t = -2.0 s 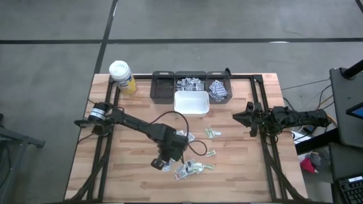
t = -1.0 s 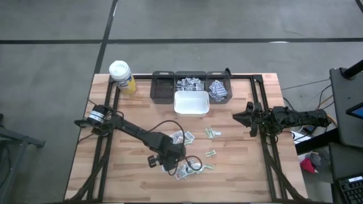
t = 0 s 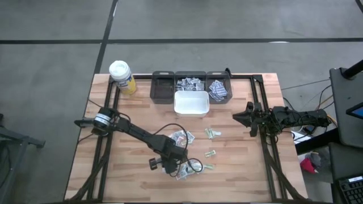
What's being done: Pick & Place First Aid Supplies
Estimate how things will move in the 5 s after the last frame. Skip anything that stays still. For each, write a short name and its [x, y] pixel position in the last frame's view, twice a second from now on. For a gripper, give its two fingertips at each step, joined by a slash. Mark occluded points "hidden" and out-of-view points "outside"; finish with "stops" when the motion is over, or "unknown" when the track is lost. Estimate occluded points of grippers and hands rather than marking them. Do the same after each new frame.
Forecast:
grey antiseptic packet: [166, 168] [162, 165] [161, 164] [177, 151] [194, 139] [200, 109] [197, 80] [190, 74] [185, 83] stops
robot's left gripper: [172, 168]/[171, 169] [167, 166]/[167, 166] [166, 164]/[166, 164] [173, 155]/[173, 155] [197, 137]/[197, 137] [202, 106]/[202, 106] [192, 72]/[192, 72] [188, 72]/[188, 72] [189, 76]/[189, 76] [189, 77]/[189, 77] [189, 77]/[191, 79]

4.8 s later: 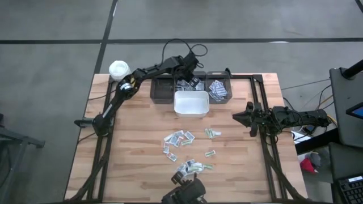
grey antiseptic packet: [191, 164] [191, 164] [191, 164] [191, 164] [191, 164] [191, 164] [191, 164] [191, 164] [196, 162] [198, 156] [199, 137]
green and white bandage: [196, 165] [196, 165] [196, 165] [196, 165] [196, 165] [196, 165] [196, 165] [196, 165] [197, 163] [198, 158] [197, 155]
robot's left gripper: [189, 77]/[191, 78] [183, 89]/[184, 92] [181, 122]/[179, 126] [189, 146]/[186, 149] [193, 159]/[190, 161] [198, 160]/[195, 162] [196, 161]/[194, 163] [195, 163]/[193, 164] [194, 160]/[194, 160] [195, 144]/[195, 144] [199, 132]/[199, 132]

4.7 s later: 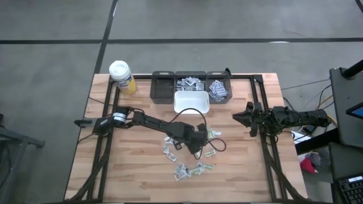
grey antiseptic packet: [198, 154] [199, 125] [200, 95] [200, 73] [194, 81] [191, 84] stops
robot's left gripper: [195, 138]/[195, 138] [205, 123]/[205, 123] [207, 85]/[207, 85] [193, 69]/[193, 69] [190, 82]/[190, 82] [191, 81]/[191, 81] [191, 78]/[191, 81] [198, 99]/[197, 103] [200, 141]/[198, 146] [196, 163]/[195, 167] [192, 168]/[191, 172]

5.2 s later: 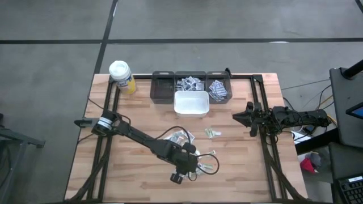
grey antiseptic packet: hidden [188, 172] [188, 171] hidden hidden hidden hidden [191, 81] [189, 84] hidden hidden
robot's left gripper: [193, 168]/[191, 172] [190, 169]/[188, 172] [190, 165]/[189, 168] [189, 162]/[189, 162] [199, 135]/[199, 135] [209, 95]/[209, 95] [196, 69]/[196, 69] [185, 77]/[185, 77] [184, 80]/[184, 80] [188, 75]/[189, 78] [203, 110]/[203, 114]

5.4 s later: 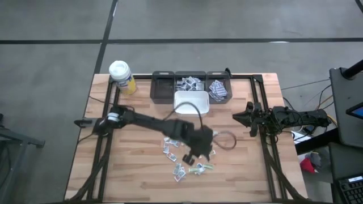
grey antiseptic packet: [200, 169] [200, 169] [200, 169] [196, 166] [192, 163] [191, 161] [191, 160] hidden hidden [192, 154] hidden
green and white bandage: [194, 170] [194, 170] [194, 170] [192, 167] [190, 164] [189, 163] [189, 162] hidden hidden hidden hidden
robot's left gripper: [207, 149]/[206, 153] [205, 161]/[203, 164] [204, 164]/[202, 167] [201, 163]/[199, 166] [191, 156]/[190, 159] [195, 155]/[194, 158] [192, 152]/[191, 155] [192, 150]/[191, 154] [193, 149]/[192, 152] [190, 144]/[189, 147] [189, 140]/[189, 144]

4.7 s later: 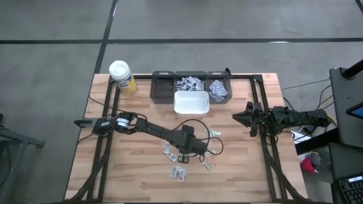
grey antiseptic packet: [192, 154] hidden hidden hidden hidden hidden [209, 139] [214, 137] [208, 135] [206, 135] [209, 132]
robot's left gripper: [189, 143]/[188, 147] [194, 141]/[194, 144] [197, 148]/[195, 151] [195, 149]/[194, 152] [193, 151]/[193, 152] [197, 145]/[197, 145] [208, 135]/[208, 135] [222, 129]/[222, 129] [217, 129]/[217, 129] [215, 137]/[215, 137] [206, 124]/[206, 124]

